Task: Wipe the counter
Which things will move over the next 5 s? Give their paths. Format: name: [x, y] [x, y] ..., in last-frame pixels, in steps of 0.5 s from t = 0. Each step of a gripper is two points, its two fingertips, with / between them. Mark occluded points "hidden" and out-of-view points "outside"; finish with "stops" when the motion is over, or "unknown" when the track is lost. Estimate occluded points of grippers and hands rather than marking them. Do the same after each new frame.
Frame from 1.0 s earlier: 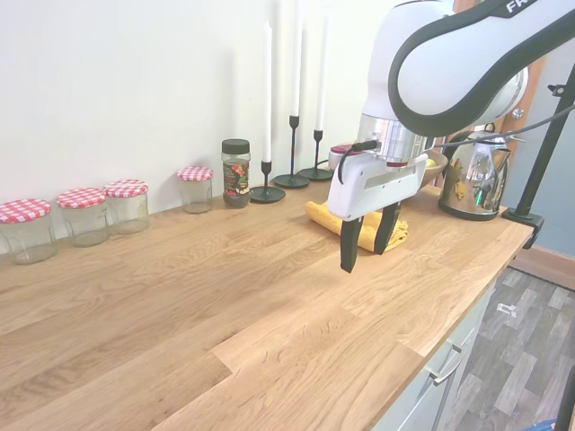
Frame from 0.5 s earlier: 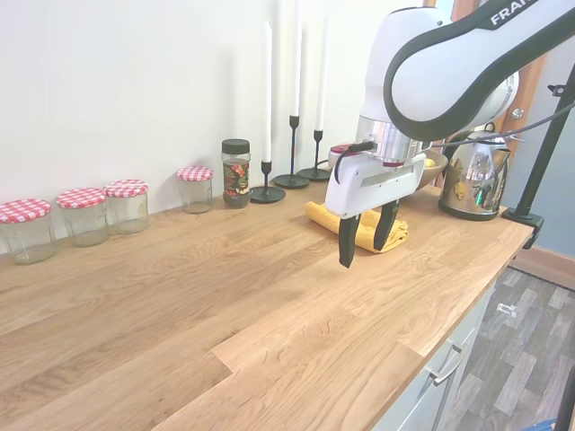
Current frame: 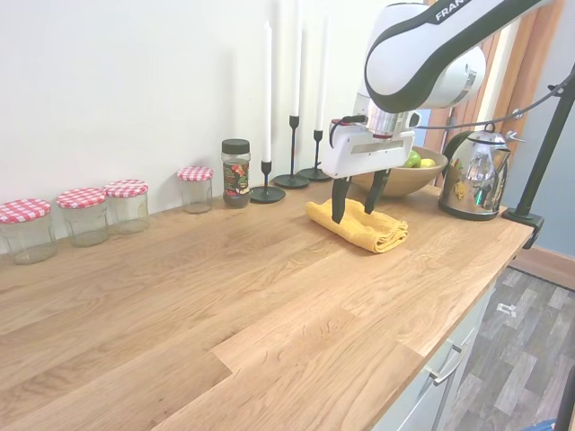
folded yellow cloth: [358, 225] [358, 225] [358, 225] [358, 225] [360, 225] [361, 224] [362, 224] [362, 224] [324, 240] [299, 254] [294, 262]
robot gripper: [337, 223]/[367, 213] [336, 204]/[366, 194] [341, 212]/[370, 203] [346, 220]/[374, 211] [349, 223]/[375, 213] [352, 225]/[376, 215] [356, 225]/[369, 217] [358, 224]/[368, 218] [320, 241]/[331, 233] [295, 254]/[306, 245] [291, 262]/[301, 252]

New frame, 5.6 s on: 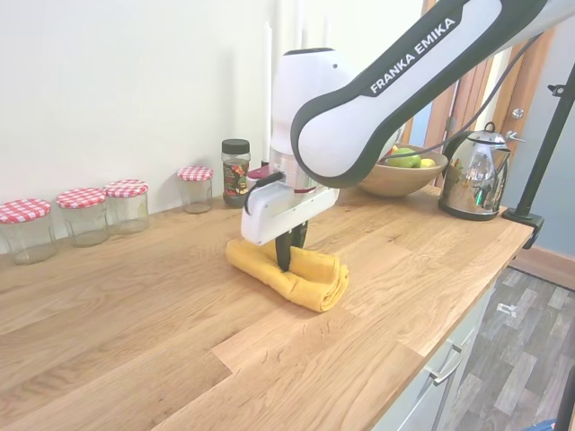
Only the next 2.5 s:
folded yellow cloth: [288, 272] [341, 242] [363, 232] [370, 230] stops
robot gripper: [285, 271]/[296, 260] [335, 242]/[346, 234] [358, 233]/[368, 225] [365, 230]/[376, 223] [365, 226]/[381, 219] [364, 216]/[386, 212]

